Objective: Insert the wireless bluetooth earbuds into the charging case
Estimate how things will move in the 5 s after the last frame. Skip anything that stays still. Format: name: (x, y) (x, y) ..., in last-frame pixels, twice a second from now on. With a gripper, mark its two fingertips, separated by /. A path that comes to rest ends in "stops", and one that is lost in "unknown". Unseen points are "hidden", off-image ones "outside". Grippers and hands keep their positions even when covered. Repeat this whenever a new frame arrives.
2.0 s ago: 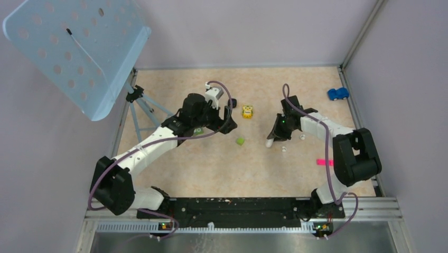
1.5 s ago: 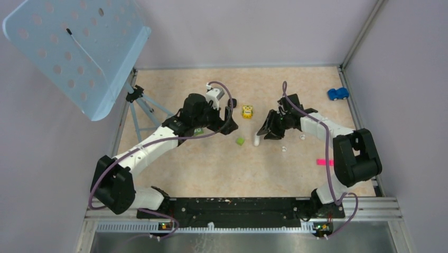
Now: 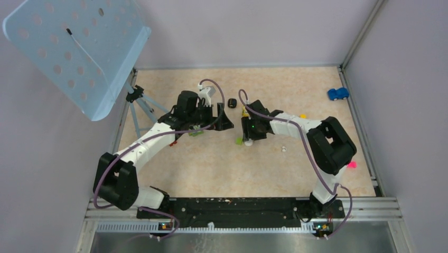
white earbud charging case: (249, 142) hidden hidden hidden hidden (245, 131) (244, 129) (245, 131) (246, 133) (246, 131) (246, 128)
robot's left gripper: (219, 124)/(233, 126) (219, 127)/(230, 124) (220, 127)/(232, 122) (221, 128)/(232, 123) (218, 129)/(228, 121) (230, 134)/(237, 128) (238, 137)/(242, 131) (242, 135)/(244, 131) (245, 134)/(246, 133) (244, 129)/(245, 127) (245, 125)/(245, 124)
robot's right gripper: (244, 140)/(253, 139) (247, 140)/(255, 139) (247, 140)/(257, 138) (251, 142)/(259, 140) (250, 145)/(257, 143) (243, 136)/(249, 133) (241, 136)/(246, 133) (241, 138)/(247, 135) (238, 138)/(249, 133) (246, 121)/(252, 121) (246, 124)/(247, 125)

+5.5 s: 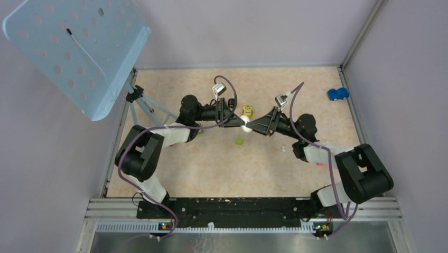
white earbud charging case: (246, 124) (246, 124) (246, 124) (246, 123) (246, 123) (246, 124) (246, 122) (247, 124) (250, 129) (254, 132) (253, 133)
robot's left gripper: (245, 124)/(245, 123) (245, 123)/(244, 122) (245, 123)/(244, 122) (245, 123)/(244, 122) (244, 123)/(244, 122) (244, 125)/(245, 123) (243, 124)/(244, 122) (242, 125)/(242, 123) (242, 122)/(243, 120) (236, 119)/(244, 129) (245, 129)/(250, 149)
robot's right gripper: (247, 123)/(247, 125) (250, 121)/(248, 125) (250, 122)/(247, 127) (248, 122)/(246, 126) (247, 123)/(247, 123) (248, 124)/(248, 124) (249, 123)/(249, 123) (250, 123)/(251, 124) (252, 129)/(253, 130) (255, 131)/(256, 133) (255, 133)/(256, 135)

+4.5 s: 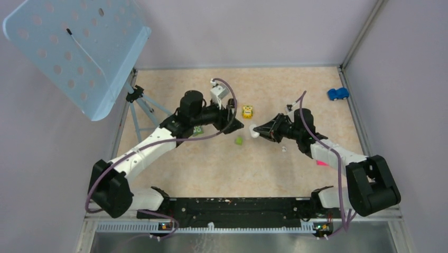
robot's left gripper: (235, 118)/(244, 126) (244, 129)/(250, 149) (247, 128)/(251, 144) (248, 129)/(250, 138) (247, 128)/(250, 138) (249, 126)/(252, 138) (249, 130)/(250, 136) (246, 130)/(248, 138) (243, 122)/(247, 136) (242, 122)/(246, 138) (246, 124)/(249, 140)

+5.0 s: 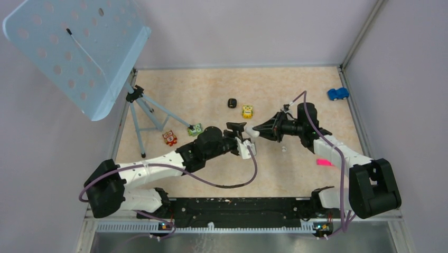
white earbud charging case: (252, 131) (253, 129) (251, 128) (252, 128) (252, 128) (254, 131) (255, 128) (254, 117) (255, 112) stops
robot's left gripper: (246, 124)/(249, 140) (249, 125)/(251, 134) (245, 122)/(248, 132) (247, 122)/(250, 133) (248, 123)/(250, 131) (250, 127)/(251, 132) (247, 120)/(249, 125) (254, 125)/(254, 126) (256, 121)/(256, 121) stops
robot's right gripper: (254, 130)/(254, 132) (253, 127)/(253, 129) (253, 127)/(253, 129) (253, 127)/(253, 129) (253, 127)/(253, 129) (253, 123)/(254, 133) (271, 111)/(274, 121) (273, 120)/(277, 119) (268, 117)/(271, 115) (268, 117)/(271, 116) (263, 115)/(262, 113)

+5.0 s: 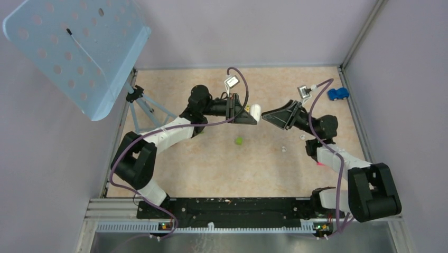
robot's left gripper: (256, 122)/(256, 121) (256, 123)/(256, 123) (255, 122)/(255, 122) (251, 120)/(253, 122) (242, 114)/(247, 120) (246, 119)/(249, 121) (251, 119)/(252, 120) (253, 119)/(253, 120) (252, 119)/(252, 119) (248, 115)/(248, 115) (246, 120)/(246, 120)
robot's right gripper: (263, 115)/(262, 113) (257, 111)/(256, 110) (254, 111)/(254, 110) (254, 111)/(254, 111) (255, 113)/(255, 113) (256, 113)/(256, 113) (256, 114)/(255, 114) (255, 115)/(255, 115) stops

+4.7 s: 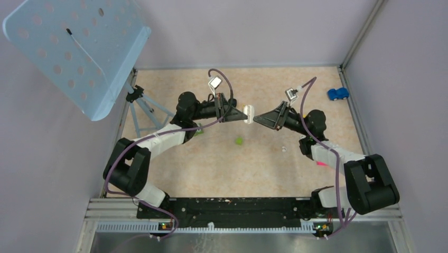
robot's left gripper: (247, 116)/(247, 116) (246, 118)/(246, 118) (245, 120)/(245, 120) (245, 120)/(245, 120) (245, 119)/(245, 119) (243, 118)/(246, 117) (242, 118)/(245, 117) (234, 114)/(238, 113) (236, 117)/(238, 117) (239, 118)/(239, 116) (241, 118)/(241, 117)
robot's right gripper: (254, 118)/(254, 118) (254, 120)/(257, 121) (254, 111)/(259, 111) (248, 115)/(251, 115) (246, 117)/(248, 117) stops

